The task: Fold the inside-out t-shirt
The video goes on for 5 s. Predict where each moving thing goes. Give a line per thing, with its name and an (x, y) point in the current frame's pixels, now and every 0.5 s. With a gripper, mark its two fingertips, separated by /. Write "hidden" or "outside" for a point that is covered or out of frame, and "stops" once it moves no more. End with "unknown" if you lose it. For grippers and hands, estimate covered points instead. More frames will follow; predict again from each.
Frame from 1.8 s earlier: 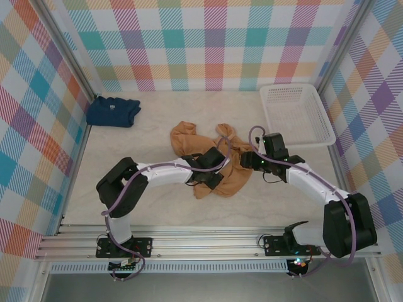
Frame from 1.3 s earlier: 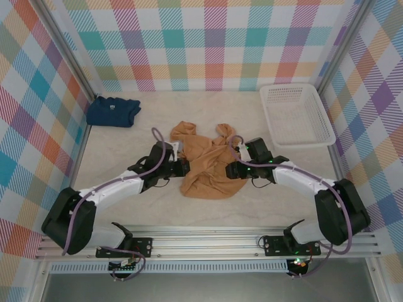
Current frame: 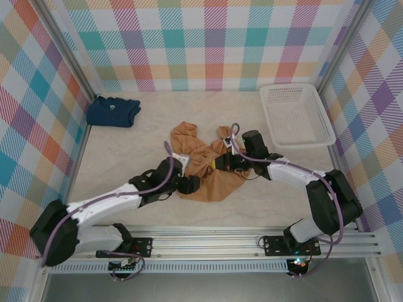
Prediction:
robot's left gripper: (185, 176)/(198, 180) (201, 169)/(202, 169) (211, 168)/(211, 168) (210, 172)/(210, 172) (192, 158)/(192, 159) (171, 157)/(184, 159) (193, 178)/(201, 183) (202, 173)/(202, 173) (204, 171)/(204, 171) (204, 172)/(204, 172) (195, 163)/(196, 163)
robot's right gripper: (212, 165)/(212, 165) (216, 169)/(216, 169) (220, 174)/(226, 168) (211, 174)/(216, 169) (210, 170)/(210, 170) (209, 171)/(209, 171) (210, 170)/(210, 170) (217, 169)/(217, 169) (220, 170)/(226, 164) (210, 177)/(212, 174) (216, 169)/(216, 169)

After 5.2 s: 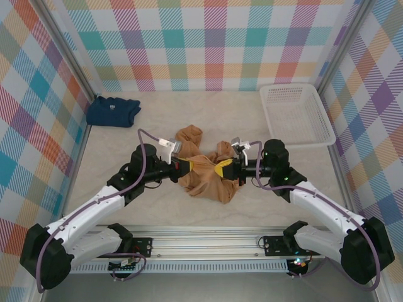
robot's left gripper: (192, 163)/(192, 163) (186, 164)/(195, 168) (197, 165)/(207, 172) (206, 168)/(206, 168) (203, 157)/(203, 157) (203, 158)/(203, 158) (203, 158)/(203, 159) (200, 163)/(200, 164) (191, 162)/(198, 167) (192, 172)/(200, 178) (197, 173)/(197, 173)
robot's right gripper: (215, 169)/(215, 169) (215, 174)/(215, 174) (215, 177)/(215, 177) (212, 182)/(212, 182) (211, 189)/(213, 183) (212, 179)/(214, 173) (209, 175)/(209, 175) (212, 168)/(212, 168) (208, 164)/(208, 164) (208, 162)/(208, 162) (218, 156)/(218, 156)

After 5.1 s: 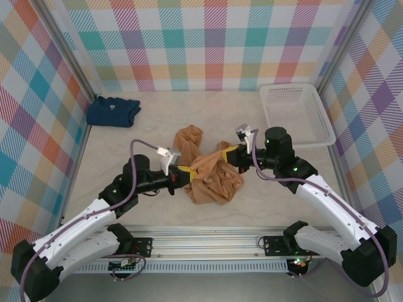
robot's left gripper: (194, 172)/(194, 172) (197, 172)/(197, 172) (196, 173)/(196, 173) (196, 173)/(197, 173) (196, 171)/(196, 172) (196, 171)/(196, 172) (195, 171)/(195, 171) (189, 161)/(194, 164) (185, 165)/(191, 169) (202, 171)/(202, 171) (188, 166)/(189, 166)
robot's right gripper: (223, 153)/(223, 153) (224, 158)/(226, 157) (215, 170)/(221, 158) (207, 165)/(212, 152) (209, 160)/(209, 160) (203, 171)/(206, 160) (203, 161)/(203, 161) (206, 166)/(206, 166) (197, 158)/(198, 158) (200, 153)/(200, 153) (200, 145)/(200, 145)

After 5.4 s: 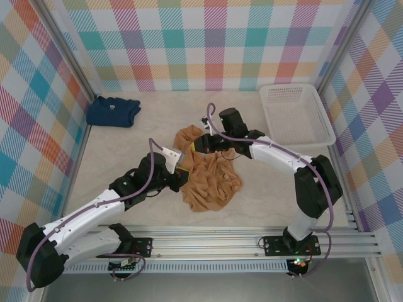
orange t-shirt: (207, 171) (205, 172) (204, 174) (202, 175) (204, 172) (211, 162) stops
robot's left gripper: (186, 171)/(188, 172) (166, 160)/(177, 162) (159, 164)/(172, 164) (155, 170)/(168, 169) (169, 197)/(181, 197) (179, 199)/(191, 198) (188, 201)/(194, 200) (189, 201)/(196, 200) (195, 202)/(201, 201) (202, 202)/(204, 202) (197, 178)/(197, 178)
robot's right gripper: (192, 147)/(192, 147) (195, 154)/(195, 154) (187, 189)/(187, 188) (185, 200)/(186, 195) (203, 190)/(207, 189) (219, 171)/(222, 171) stops

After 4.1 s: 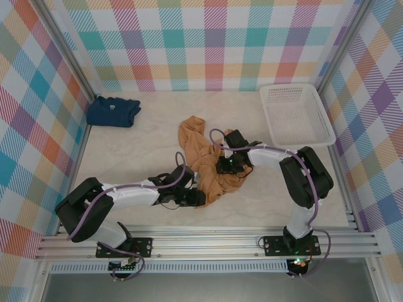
robot's left gripper: (199, 202)/(205, 202) (203, 200)/(203, 200) (196, 177)/(197, 177) (195, 176)/(195, 176) (195, 176)/(195, 176) (194, 177)/(194, 177) (194, 177)/(194, 177) (191, 178)/(191, 177) (189, 178)/(189, 178) (169, 170)/(169, 170) (155, 165)/(155, 165)
robot's right gripper: (218, 171)/(221, 171) (218, 171)/(221, 171) (219, 169)/(224, 169) (218, 175)/(225, 172) (212, 176)/(213, 176) (214, 176)/(220, 174) (214, 177)/(215, 176) (223, 181)/(223, 181) (220, 186)/(224, 182) (234, 157)/(243, 156) (239, 167)/(239, 167)

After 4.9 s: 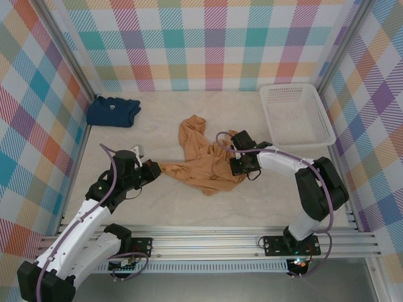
orange t-shirt: (207, 159) (204, 162) (202, 164) (199, 167) (201, 160) (201, 155) (193, 158) (192, 158) (192, 157) (193, 158) (194, 150)
robot's left gripper: (159, 167)/(159, 167) (135, 154)/(135, 154) (138, 161)/(138, 161) (139, 162)/(139, 162) (127, 132)/(128, 132) (131, 135)/(131, 135) (138, 140)/(139, 140) (139, 139)/(140, 139) (139, 139)/(139, 139) (137, 140)/(137, 140) (134, 137)/(134, 137)
robot's right gripper: (237, 169)/(238, 169) (254, 170)/(255, 170) (234, 167)/(243, 167) (223, 177)/(225, 176) (238, 138)/(238, 138) (238, 130)/(240, 129) (223, 159)/(231, 155) (219, 190)/(226, 185) (238, 167)/(238, 167) (245, 165)/(245, 165) (247, 152)/(247, 152)

